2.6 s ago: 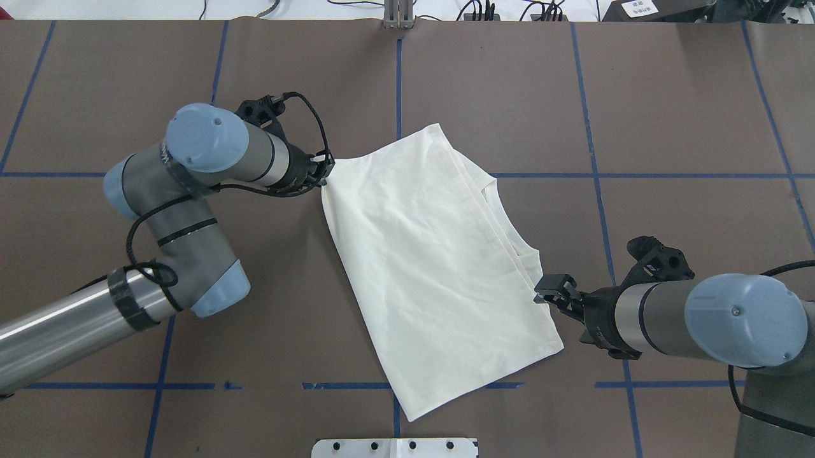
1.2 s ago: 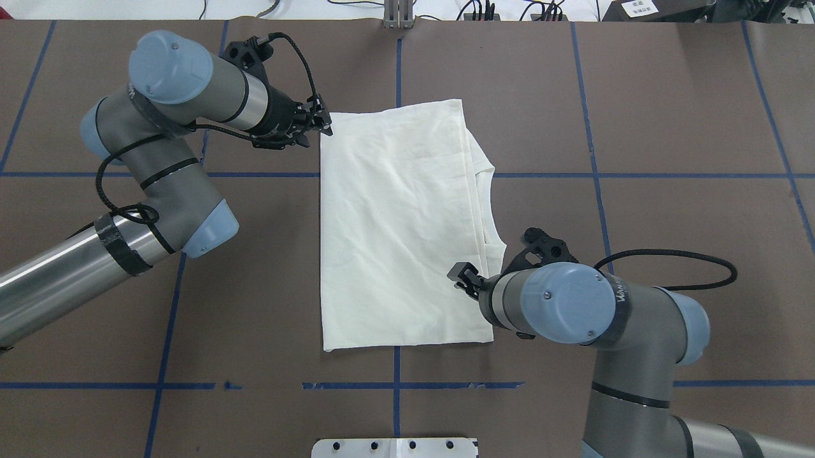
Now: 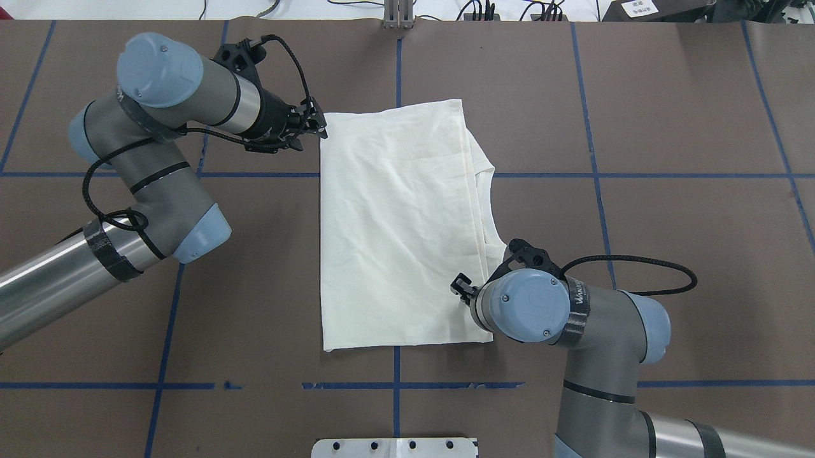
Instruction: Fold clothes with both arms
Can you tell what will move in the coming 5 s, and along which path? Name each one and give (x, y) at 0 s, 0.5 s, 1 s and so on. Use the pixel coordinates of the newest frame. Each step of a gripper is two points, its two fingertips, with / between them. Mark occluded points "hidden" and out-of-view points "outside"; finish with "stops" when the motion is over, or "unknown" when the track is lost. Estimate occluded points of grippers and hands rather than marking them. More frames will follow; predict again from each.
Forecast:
white T-shirt: (402, 228) (402, 228) (402, 228) (404, 232) (407, 236) (407, 237) (407, 237) (407, 237) (406, 252) (403, 271) (402, 249)
robot's left gripper: (302, 145)/(325, 134) (302, 145)/(325, 134) (301, 145)/(324, 134) (315, 185)/(339, 170) (323, 286)/(347, 270) (319, 334)/(343, 316) (318, 359)/(342, 342) (327, 357)/(335, 351) (335, 357)/(336, 356) (346, 391)/(347, 390) (331, 303)/(332, 303)
robot's right gripper: (465, 296)/(496, 321) (475, 304)/(489, 314) (479, 307)/(481, 309) (478, 313)/(480, 315) (480, 318)/(483, 320) (481, 319)/(483, 320) (480, 319)/(483, 321) (480, 319)/(482, 321) (477, 326)/(480, 328) (475, 347)/(478, 349) (477, 275)/(479, 277)

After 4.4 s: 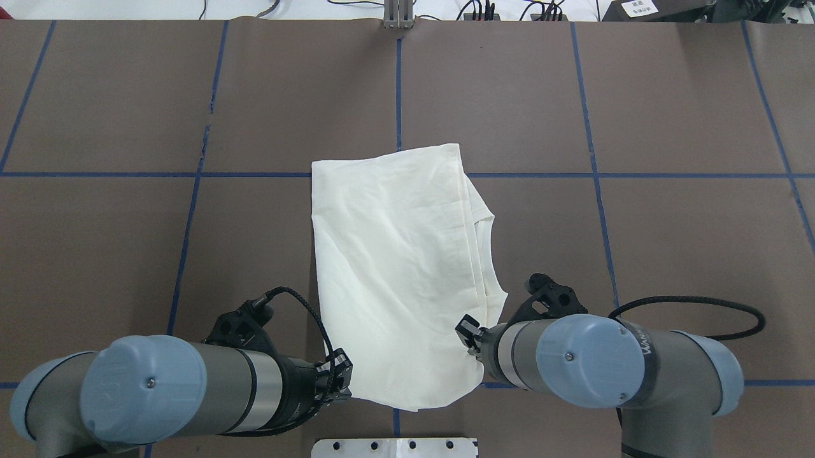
white T-shirt: (404, 275) (402, 254) (403, 228) (407, 218) (409, 211) (406, 209) (404, 206) (400, 202) (396, 197) stops
robot's left gripper: (345, 390)/(346, 389) (336, 319)/(337, 319) (316, 246)/(318, 246) (319, 208)/(320, 208) (321, 203)/(322, 202) (323, 201)/(324, 201) (310, 177)/(311, 177) (304, 159)/(305, 159) (289, 130)/(300, 125) (299, 127)/(312, 121) (289, 143)/(302, 137)
robot's right gripper: (474, 348)/(476, 350) (480, 292)/(482, 294) (471, 214)/(473, 216) (461, 177)/(463, 180) (460, 173)/(462, 175) (458, 174)/(460, 176) (448, 156)/(450, 158) (437, 143)/(439, 146) (427, 110)/(454, 135) (417, 105)/(449, 134) (400, 131)/(432, 158)

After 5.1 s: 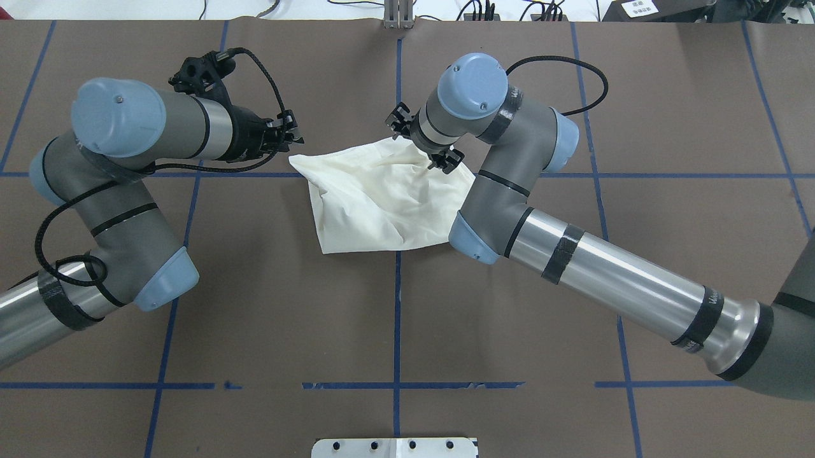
robot's left gripper: (288, 145)/(301, 138) (287, 147)/(301, 140) (292, 170)/(305, 165) (303, 208)/(316, 204) (319, 220)/(330, 218) (300, 212)/(319, 214) (309, 229)/(336, 237) (323, 233)/(346, 247) (327, 231)/(347, 244) (325, 223)/(342, 234) (338, 225)/(347, 231)
robot's right gripper: (399, 137)/(431, 163) (410, 153)/(428, 167) (426, 153)/(427, 154) (433, 153)/(435, 155) (435, 154)/(436, 155) (433, 151)/(435, 152) stops

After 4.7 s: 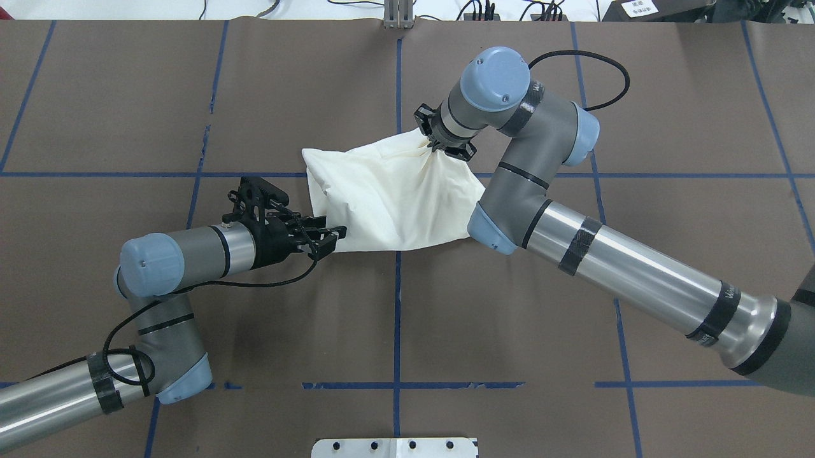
robot's left gripper: (329, 221)/(346, 231) (341, 233)/(342, 233) (341, 244)/(342, 245) (348, 268)/(348, 269) (333, 272)/(341, 277) (323, 260)/(336, 266) (352, 246)/(353, 246) (348, 250)/(348, 250) (341, 253)/(341, 253) (328, 255)/(328, 255) (276, 228)/(276, 228)
robot's right gripper: (433, 145)/(434, 147) (434, 146)/(436, 147) (438, 147)/(440, 148) (440, 147)/(441, 149) (438, 148)/(440, 149) (431, 143)/(440, 150) (432, 140)/(443, 150) (442, 136)/(451, 144) (444, 136)/(452, 144) (460, 136)/(469, 144) (520, 122)/(532, 132)

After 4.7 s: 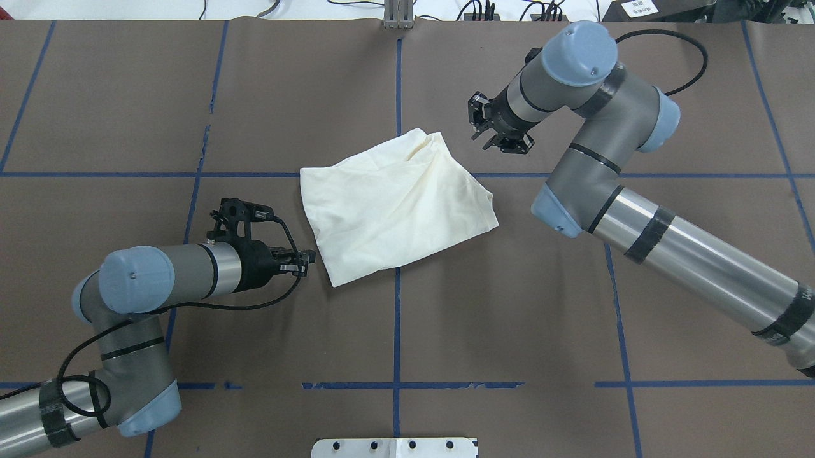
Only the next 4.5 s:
robot's left gripper: (313, 254)/(313, 254) (240, 201)/(240, 201) (92, 136)/(93, 136) outside outside outside outside outside outside outside
robot's right gripper: (478, 136)/(487, 144) (549, 115)/(564, 125) (660, 106)/(680, 111) (772, 129)/(810, 132) outside outside stops

